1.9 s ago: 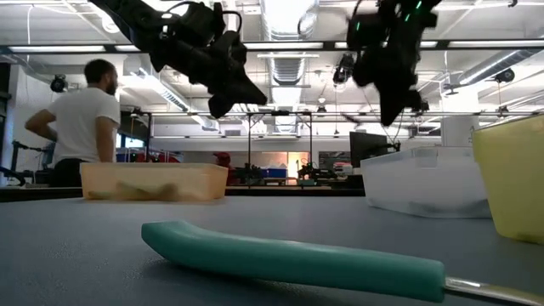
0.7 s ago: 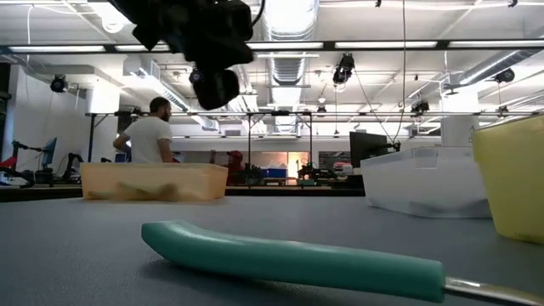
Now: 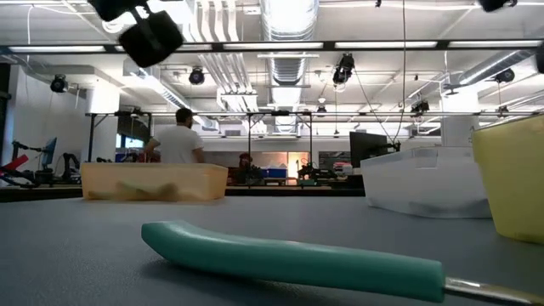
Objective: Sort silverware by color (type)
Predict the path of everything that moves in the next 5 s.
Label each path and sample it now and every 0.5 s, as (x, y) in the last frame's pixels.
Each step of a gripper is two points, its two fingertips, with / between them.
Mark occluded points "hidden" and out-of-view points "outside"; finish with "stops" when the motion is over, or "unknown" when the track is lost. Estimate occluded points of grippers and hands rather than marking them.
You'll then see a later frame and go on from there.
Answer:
teal-handled metal spoon: (357, 267) (357, 267) (357, 267) (357, 267) (359, 265) (350, 242) (271, 210) (212, 144) (187, 135) (165, 139) hidden
robot's left gripper: outside (94, 17)/(87, 9) (128, 109)/(70, 69) (294, 109)/(249, 68) (256, 271)/(207, 273) (245, 301)/outside (214, 237)/(212, 239) (179, 130)/(179, 129) (148, 131)/(151, 132) (143, 150)/(147, 150) (168, 141)/(172, 139)
robot's right gripper: outside outside outside outside outside outside outside outside (425, 123)/(422, 122) (357, 127)/(361, 126) (349, 134)/(354, 133)

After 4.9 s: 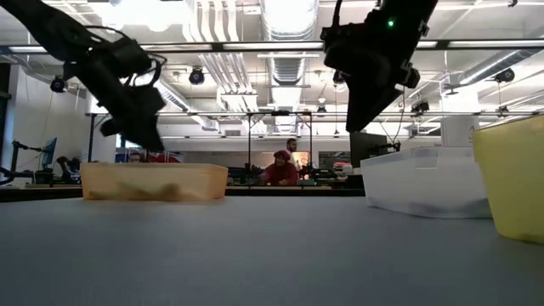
robot's left gripper: (156, 154)/(161, 152) (189, 74)/(190, 66) outside (168, 15)/outside (162, 47)/(160, 32) (179, 15)/outside (184, 29)/(183, 12) (177, 32)/(173, 16) (164, 80)/(156, 70) (129, 142)/(126, 137) (133, 95)/(131, 87)
robot's right gripper: (352, 130)/(357, 129) (355, 122)/(361, 125) (392, 126)/(396, 131) (435, 175)/(439, 179) (442, 182)/(444, 185) (433, 168)/(435, 171) (421, 101)/(422, 108) (425, 75)/(424, 83) (425, 80)/(424, 88) stops

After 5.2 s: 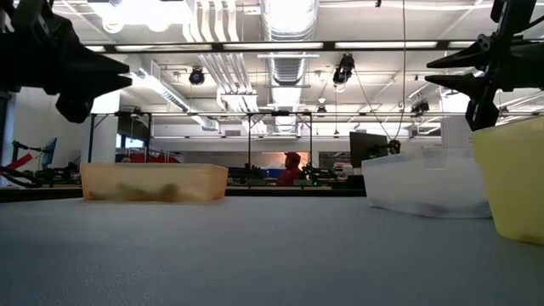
robot's left gripper: (132, 81)/(129, 72) (131, 71)/(128, 61) stops

